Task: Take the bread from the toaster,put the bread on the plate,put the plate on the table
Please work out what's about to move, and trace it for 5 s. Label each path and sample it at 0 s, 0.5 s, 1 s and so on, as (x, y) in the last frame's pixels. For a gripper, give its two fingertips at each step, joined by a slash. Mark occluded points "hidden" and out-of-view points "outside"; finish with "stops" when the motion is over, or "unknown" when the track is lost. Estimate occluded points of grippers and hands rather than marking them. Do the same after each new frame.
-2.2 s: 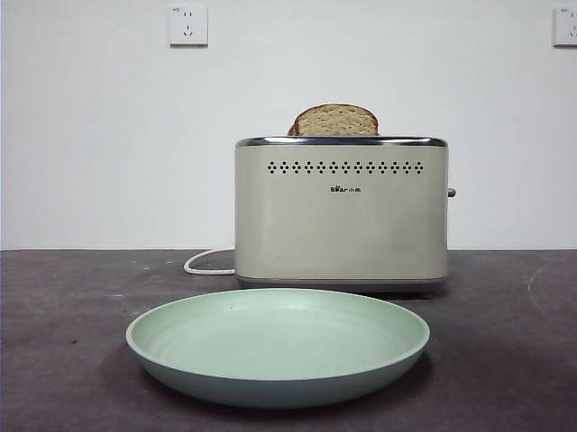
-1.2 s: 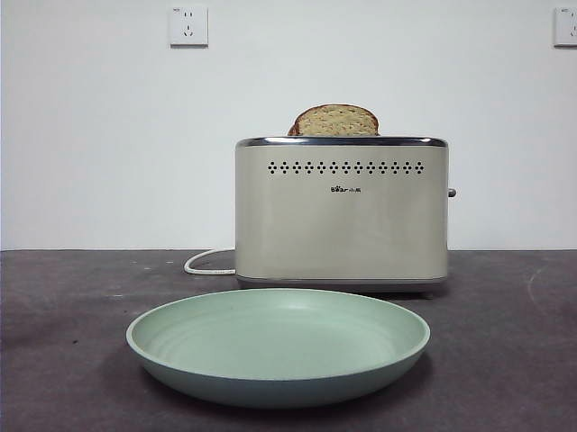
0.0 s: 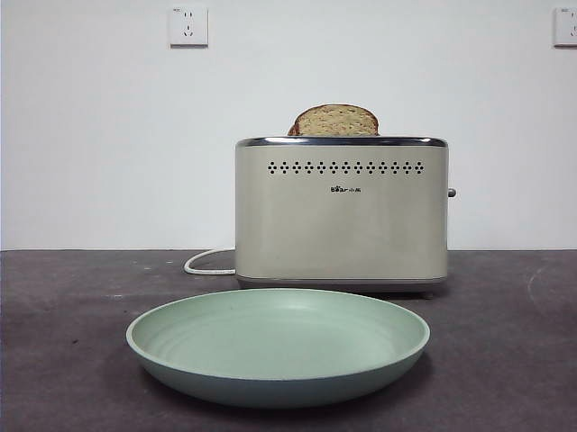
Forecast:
slice of bread: (336, 159) (336, 159) (336, 159) (336, 159) (336, 159) (336, 159) (337, 158) (338, 142) (330, 78) (312, 30) hidden
left gripper: outside outside outside (285, 19)/(242, 54) (323, 74)/(280, 98) (337, 111)/(295, 123) (330, 127)/(303, 129) (322, 114)/(316, 113) (321, 70)/(315, 70) outside outside

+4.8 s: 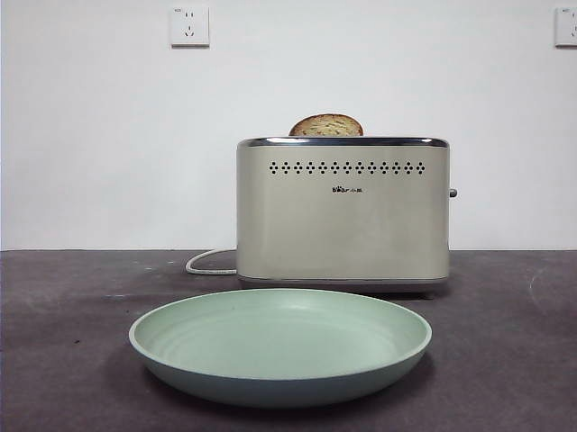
slice of bread: hidden hidden (49, 0) (32, 11) (21, 24) (50, 10) (117, 20) (162, 129) (164, 173) (197, 184) (298, 204)
pale green plate: (278, 346) (278, 346) (278, 346) (278, 346) (282, 346) (272, 243) (194, 155) (164, 172) (170, 187) (203, 197) (304, 213)
left gripper: outside outside outside outside outside outside outside (157, 60)/(132, 80) (157, 91)/(91, 134) (105, 44)/(0, 104) outside
right gripper: outside (497, 17)/(566, 96) (433, 83)/(502, 162) (383, 237)/(460, 296) (394, 301)/(421, 317) (384, 221)/(394, 223) (324, 138)/(332, 140) (304, 130)/(312, 133) (308, 136)/(316, 139) (333, 149)/(342, 152) (407, 168)/(416, 170)

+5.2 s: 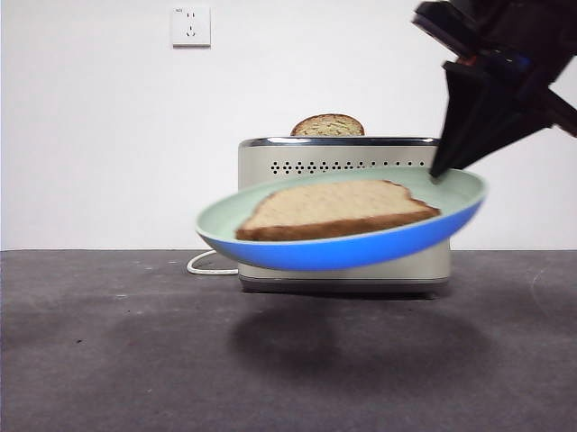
slice of bread: (335, 211) (439, 259) (447, 314) (438, 322) stops
pale green plate: (341, 219) (444, 263) (452, 321) (445, 331) stops
right gripper: (435, 175)/(443, 177) (529, 221)/(537, 224) (534, 288)/(544, 290) (506, 264)/(558, 282) outside outside outside outside outside outside outside

